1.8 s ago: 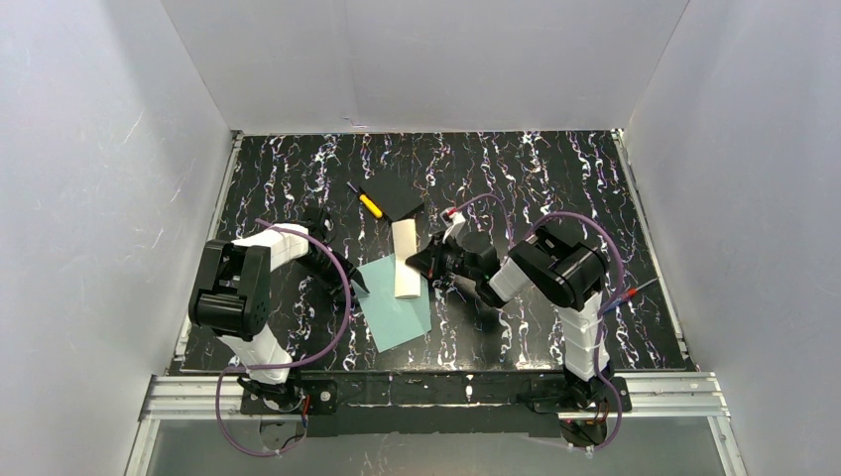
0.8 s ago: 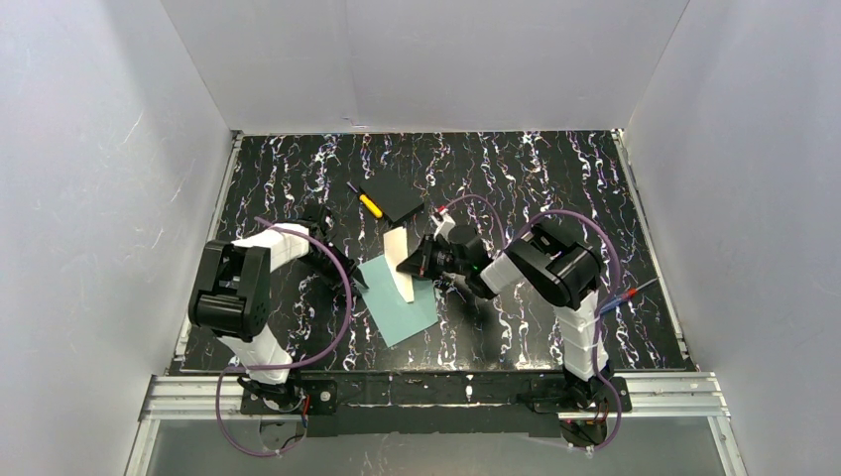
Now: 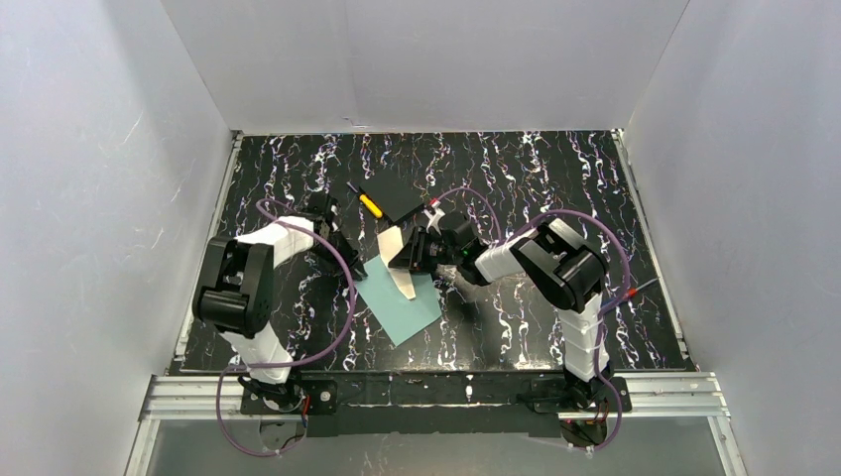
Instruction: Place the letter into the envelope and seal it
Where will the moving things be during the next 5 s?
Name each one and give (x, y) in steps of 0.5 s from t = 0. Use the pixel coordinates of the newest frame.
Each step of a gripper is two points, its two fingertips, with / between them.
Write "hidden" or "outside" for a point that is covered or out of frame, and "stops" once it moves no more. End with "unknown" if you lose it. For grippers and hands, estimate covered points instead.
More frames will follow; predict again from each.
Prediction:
cream folded letter: (397, 263) (401, 267) (403, 278) (405, 288) (405, 297) (401, 298) (399, 289) (405, 279) (411, 278) (410, 280) (405, 282)
robot's left gripper: (362, 277)/(365, 274) (361, 276)/(362, 275) (361, 276)/(361, 276) (361, 276)/(361, 276) (361, 277)/(361, 277) (361, 276)/(362, 274) (335, 281)/(360, 258) (361, 313)/(377, 297) (373, 305)/(381, 295) stops
robot's right gripper: (390, 263)/(396, 265) (401, 269)/(401, 269) (403, 283)/(403, 283) (405, 293)/(405, 293) (405, 301)/(405, 301) (397, 302)/(397, 302) (386, 293)/(395, 294) (395, 282)/(403, 281) (400, 273)/(420, 270) (413, 280)/(422, 279) (406, 283)/(410, 283)

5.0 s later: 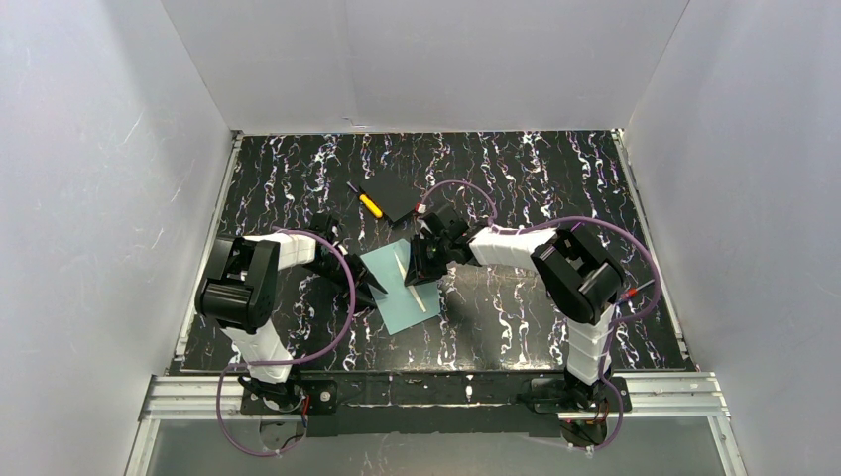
teal envelope: (402, 285) (405, 284) (407, 281) (419, 276) stops
green and white glue stick: hidden hidden hidden (551, 279) (551, 279) (549, 278) (511, 242) (464, 203) (450, 189) (447, 194) (443, 201)
robot's left gripper: (377, 304)/(385, 293) (378, 302)/(386, 292) (381, 297)/(388, 288) (389, 279)/(397, 270) (362, 269)/(375, 260) (352, 257)/(368, 245) (364, 241)/(383, 225) (429, 203)/(449, 196) (446, 204)/(456, 197) (453, 206)/(455, 205) (446, 219)/(448, 220)
robot's right gripper: (405, 283)/(410, 283) (402, 282)/(413, 282) (407, 279)/(413, 279) (470, 218)/(490, 223) (535, 268)/(560, 276) (542, 271)/(556, 275) (536, 260)/(542, 262) (462, 185)/(465, 188) (449, 174)/(451, 177) (443, 173)/(451, 180) (443, 191)/(447, 194)

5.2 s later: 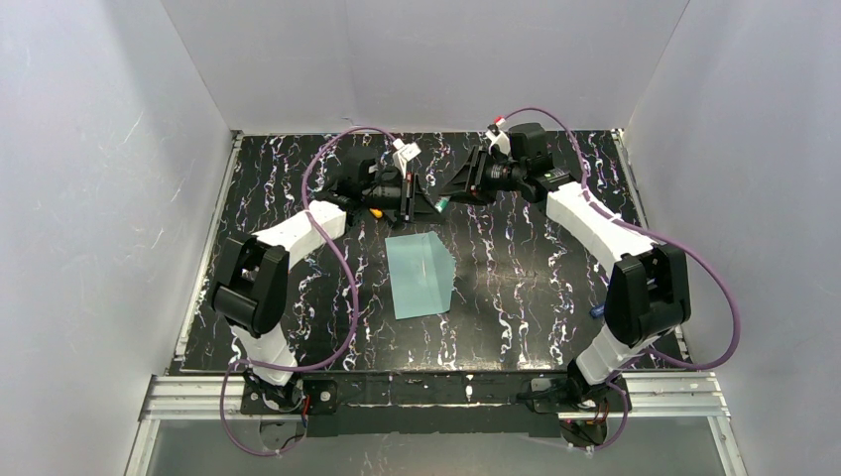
green and white glue stick: (442, 204) (436, 202) (435, 205) (435, 209) (415, 225) (414, 219) (413, 218) (412, 215) (413, 195) (416, 167) (414, 169)
robot's left gripper: (443, 220)/(445, 220) (439, 217)/(441, 218) (438, 218)/(440, 219) (431, 222)/(433, 223) (413, 240)/(415, 241) (413, 232)/(415, 233) (412, 232)/(414, 233) (411, 233)/(414, 233) (414, 205)/(417, 205) (421, 181)/(424, 181) (421, 181)/(423, 181)
robot's right gripper: (439, 192)/(446, 197) (435, 192)/(444, 200) (434, 194)/(437, 196) (439, 199)/(441, 202) (488, 172)/(491, 174) (494, 253)/(500, 253) (497, 259)/(506, 259) (493, 261)/(514, 261) (470, 180)/(496, 187) (424, 159)/(436, 171) (416, 157)/(418, 160)

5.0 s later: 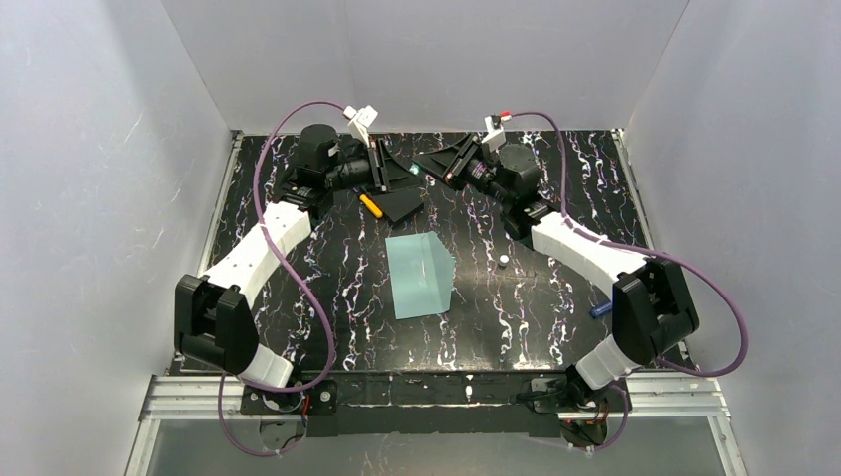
green and white glue stick: (414, 170) (407, 192) (408, 179) (409, 154) (409, 150) (411, 148) (408, 144) (393, 130) (390, 130) (389, 128) (393, 137)
robot's left gripper: (421, 182)/(423, 181) (417, 185)/(421, 183) (417, 184)/(419, 183) (414, 159)/(417, 157) (415, 157)/(417, 154) (417, 154)/(418, 154) (417, 148)/(416, 149) (399, 130)/(400, 128) (397, 130)/(398, 128) (396, 133)/(398, 131) (403, 146)/(403, 147)
robot's right gripper: (416, 158)/(417, 160) (409, 168)/(411, 169) (404, 162)/(414, 169) (406, 173)/(412, 178) (403, 169)/(405, 172) (407, 169)/(407, 169) (410, 168)/(405, 166) (396, 157)/(416, 149) (389, 154)/(406, 147) (395, 145)/(395, 144) (399, 158)/(399, 157)

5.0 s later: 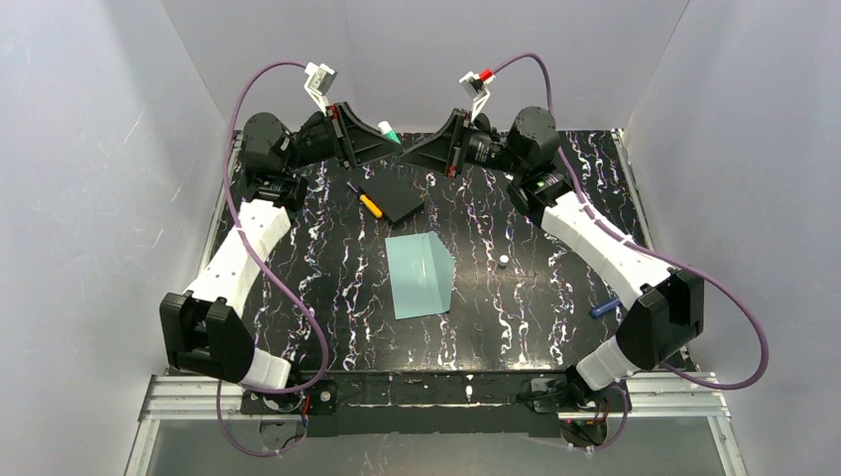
green and white glue stick: (393, 137) (394, 142) (392, 138) (393, 141) (397, 166) (404, 194) (403, 204) (401, 208) (403, 204) (404, 202) (407, 183)
robot's left gripper: (403, 145)/(403, 146) (402, 146)/(402, 148) (402, 146)/(402, 146) (401, 148)/(402, 147) (386, 179)/(394, 166) (387, 202)/(395, 188) (394, 203)/(397, 193) (397, 204)/(398, 200) (398, 209)/(399, 204) (399, 206)/(399, 203) (398, 185)/(399, 182)
robot's right gripper: (399, 157)/(399, 157) (388, 169)/(397, 158) (387, 163)/(394, 156) (392, 161)/(395, 159) (402, 184)/(404, 179) (414, 211)/(415, 206) (413, 217)/(413, 212) (410, 220)/(411, 215) (408, 218)/(409, 213) (408, 219)/(409, 214) (407, 208)/(423, 191)

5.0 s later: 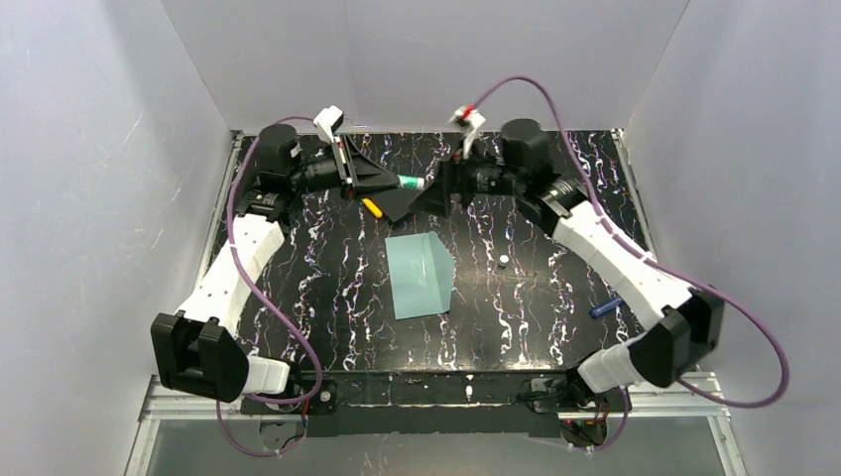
green and white glue stick: (407, 181) (405, 141) (407, 132) (405, 134) (408, 141) (419, 162) hidden hidden hidden hidden hidden
robot's left gripper: (398, 182)/(399, 179) (396, 132)/(397, 135) (404, 129)/(405, 134) (404, 131)/(405, 135) (402, 132)/(405, 142) (362, 161)/(380, 178) (356, 219)/(374, 215) (381, 247)/(385, 243) (395, 244)/(397, 242) (398, 256)/(399, 255) (399, 255)/(400, 255)
robot's right gripper: (409, 203)/(425, 188) (418, 126)/(418, 150) (406, 118)/(402, 136) (398, 124)/(398, 137) (398, 133)/(399, 138) (421, 170)/(426, 172) (427, 257)/(434, 256) (419, 274)/(425, 273) (413, 271)/(420, 269) (416, 274)/(423, 272) (414, 265)/(420, 263)

